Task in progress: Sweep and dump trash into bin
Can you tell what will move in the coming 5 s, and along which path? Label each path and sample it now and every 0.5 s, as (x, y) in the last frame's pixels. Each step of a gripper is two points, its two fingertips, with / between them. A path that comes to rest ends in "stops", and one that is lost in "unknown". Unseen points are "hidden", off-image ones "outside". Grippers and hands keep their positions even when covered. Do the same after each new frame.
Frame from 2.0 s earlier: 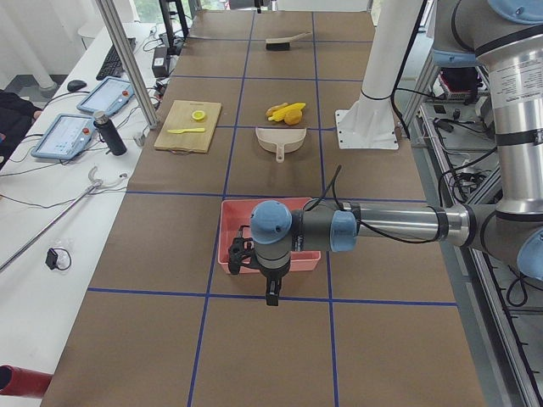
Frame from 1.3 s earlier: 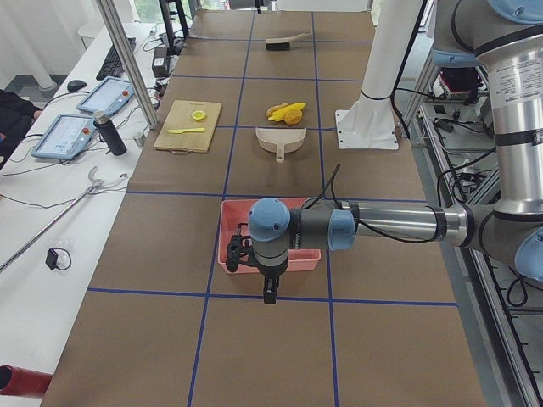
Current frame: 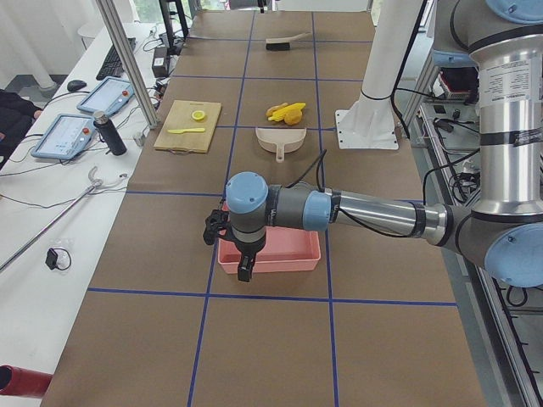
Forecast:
hand brush with black bristles: (283, 42) (283, 42) (283, 42) (283, 42) (283, 42) (283, 42) (283, 42) (283, 42) (283, 42) (283, 45) (284, 55)
robot's left gripper: (248, 276)/(256, 247) (226, 242)/(240, 218) (220, 188)/(239, 172) (230, 138)/(250, 127) (242, 121)/(263, 112) (244, 108)/(266, 103) (247, 110)/(269, 109) (257, 123)/(279, 123) (264, 130)/(285, 130) (264, 141)/(285, 140) (265, 146)/(285, 144)
robot's right gripper: (268, 13)/(271, 6) (268, 13)/(269, 6) (276, 14)/(275, 7) (285, 16)/(283, 9) (292, 26)/(290, 21) (301, 31)/(300, 26) (304, 40)/(305, 34) (308, 41)/(308, 35) (310, 41)/(310, 37) (310, 43)/(310, 41) (310, 50)/(310, 48)

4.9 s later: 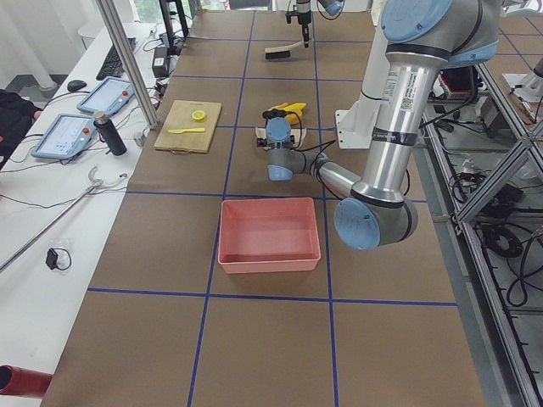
hand brush with black bristles: (283, 51) (288, 66) (293, 82) (294, 91) (294, 98) (293, 105) (293, 111) (294, 116) (293, 117) (291, 114) (289, 111)
yellow corn cob: (287, 111) (287, 111) (287, 111) (287, 111) (288, 111) (290, 114) (292, 119) (294, 124) stops
orange-brown potato: (293, 117) (293, 117) (293, 117) (293, 117) (293, 118) (293, 120) (293, 125) (293, 130) stops
knobbly ginger root: (277, 109) (277, 109) (277, 109) (275, 110) (273, 110) (271, 113) (268, 118) (266, 123) (265, 126) stops
robot's right gripper: (310, 47)/(310, 46) (316, 59)/(316, 57) (324, 78)/(323, 75) (322, 83)/(321, 80) (323, 92)/(322, 89) (323, 103)/(322, 99) (322, 108)/(322, 105) (322, 114)/(322, 111) (324, 116)/(324, 113) (326, 117)/(326, 114) (313, 102)/(313, 99)

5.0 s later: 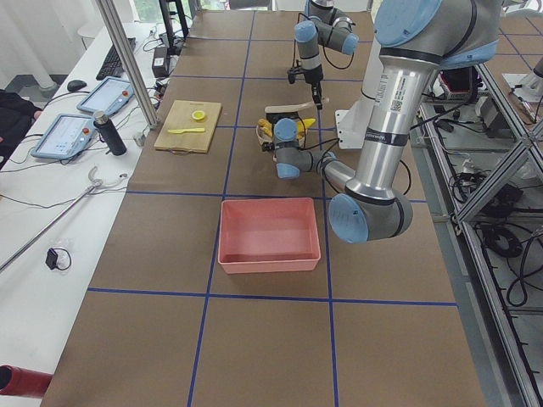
hand brush with black bristles: (288, 111) (279, 107) (270, 103) (269, 106) (276, 114) (279, 119) (282, 122) (281, 124) (281, 126) (276, 113) (272, 98)
robot's right gripper: (312, 102)/(313, 99) (300, 94)/(300, 91) (296, 93)/(296, 90) (296, 102)/(295, 98) (305, 108)/(304, 104) (310, 111)/(309, 108) (310, 114)/(310, 110) (310, 118)/(309, 115) (311, 118)/(311, 115) (312, 112)/(312, 108) (306, 96)/(306, 93)

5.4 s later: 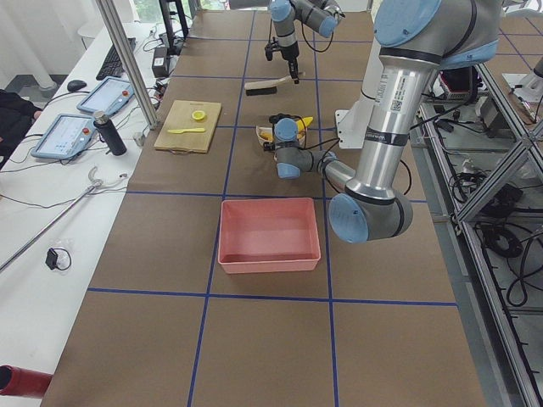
beige dustpan: (281, 141) (280, 140) (279, 139) (278, 137) (278, 134) (277, 127) (275, 114) (261, 114) (251, 123) (246, 143) (247, 176)
hand brush with black bristles: (267, 86) (269, 71) (270, 56) (271, 49) (271, 44) (272, 40) (277, 38) (280, 39) stops
yellow corn cob: (297, 127) (293, 126) (289, 124) (288, 121) (288, 117) (288, 110) (288, 97) (276, 98) (267, 105) (262, 119) (259, 151)
orange-brown potato: (294, 135) hidden hidden hidden hidden hidden hidden hidden (268, 118) (266, 139) (267, 169)
knobbly ginger root: (268, 136) (268, 136) (267, 136) (267, 134) (267, 132) (266, 126) (264, 113) (251, 112) (243, 122) (242, 144) (243, 180)
robot's left gripper: (272, 149)/(288, 148) (276, 148)/(284, 148) (278, 148)/(282, 148) (279, 148)/(280, 148) (280, 147)/(280, 147) (282, 138)/(282, 138) (280, 124)/(280, 124) (266, 122)/(266, 122) (264, 132)/(265, 132) (266, 155)/(267, 154) (271, 188)/(271, 188)
robot's right gripper: (294, 74)/(294, 70) (296, 56)/(296, 52) (299, 50)/(299, 47) (298, 47)/(298, 44) (297, 42)/(297, 39) (299, 38)/(299, 35) (305, 36)/(306, 33) (307, 39)/(307, 36) (308, 40)/(308, 38) (307, 40)/(307, 36) (302, 36)/(302, 30)

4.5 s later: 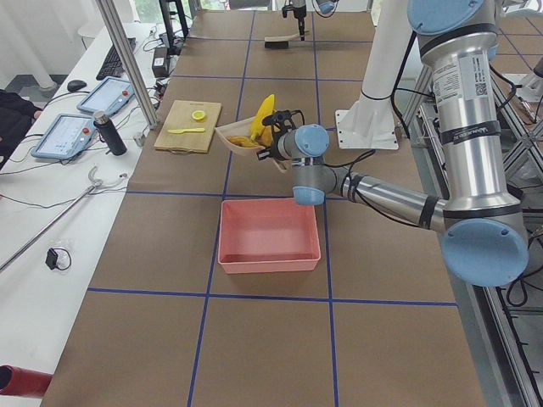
beige dustpan: (246, 141) (247, 174) (248, 206) (247, 226) (245, 233) (239, 235) (231, 226) (223, 212) (219, 203) (217, 197) (223, 180)
yellow corn cob: (262, 117) (259, 148) (256, 179) (257, 202) (262, 215) (265, 222) (267, 226) (268, 237) (274, 241) (281, 244) (284, 245)
orange-brown potato: (266, 137) (267, 167) (269, 197) (270, 218) (270, 229) hidden hidden (247, 238) (245, 237) (242, 235) (240, 234)
knobbly ginger root: (242, 142) (243, 177) (245, 212) (243, 229) (239, 228) (238, 222) (242, 220) (251, 229) stops
robot's left gripper: (266, 152)/(267, 152) (270, 185)/(271, 185) (273, 218)/(273, 217) (273, 245)/(273, 245) (262, 253)/(263, 253) (251, 251)/(251, 251) (243, 246)/(244, 246) (227, 226)/(227, 227) (219, 214)/(219, 215) (222, 216)/(222, 216) (241, 200)/(241, 201)
robot's right gripper: (307, 41)/(307, 36) (302, 37)/(303, 31) (290, 21)/(290, 14) (282, 8)/(282, 0) stops

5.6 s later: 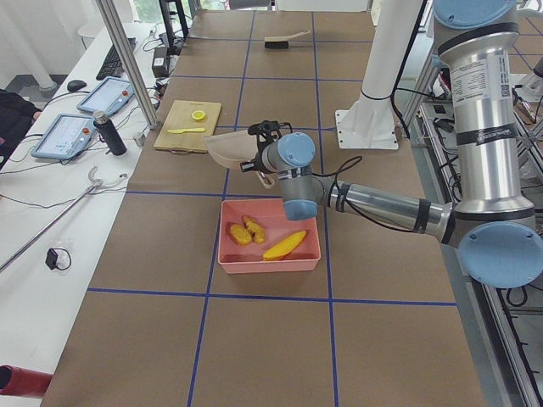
beige dustpan: (238, 151) (244, 146) (251, 142) (262, 141) (268, 140) (274, 139) stops
robot's left gripper: (252, 166)/(253, 166) (254, 150)/(255, 150) (259, 152)/(260, 152) (267, 151)/(267, 151) (273, 145)/(273, 145) (276, 146)/(277, 146) (277, 151)/(278, 151) (278, 151)/(278, 151) (278, 150)/(278, 150) (276, 149)/(281, 149) (270, 143)/(290, 145)

